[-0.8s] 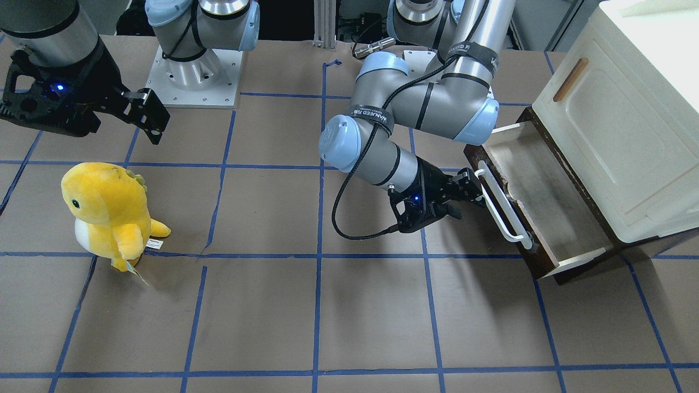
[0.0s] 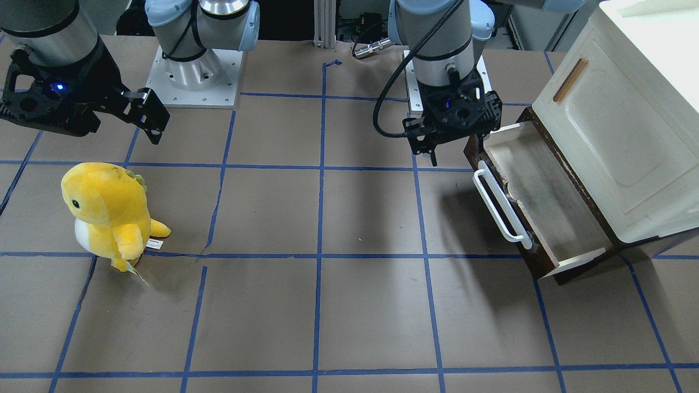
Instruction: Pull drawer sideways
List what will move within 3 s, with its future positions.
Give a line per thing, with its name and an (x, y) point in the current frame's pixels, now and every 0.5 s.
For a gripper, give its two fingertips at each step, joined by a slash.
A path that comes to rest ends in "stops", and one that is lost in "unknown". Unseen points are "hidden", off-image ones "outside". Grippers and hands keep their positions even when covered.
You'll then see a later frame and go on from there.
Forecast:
robot's left gripper: (477, 151)/(438, 163) (500, 118)/(451, 127) (513, 114)/(463, 116) (516, 116)/(468, 116) (522, 119)/(468, 117) (526, 123)/(471, 119) (526, 124)/(471, 120)

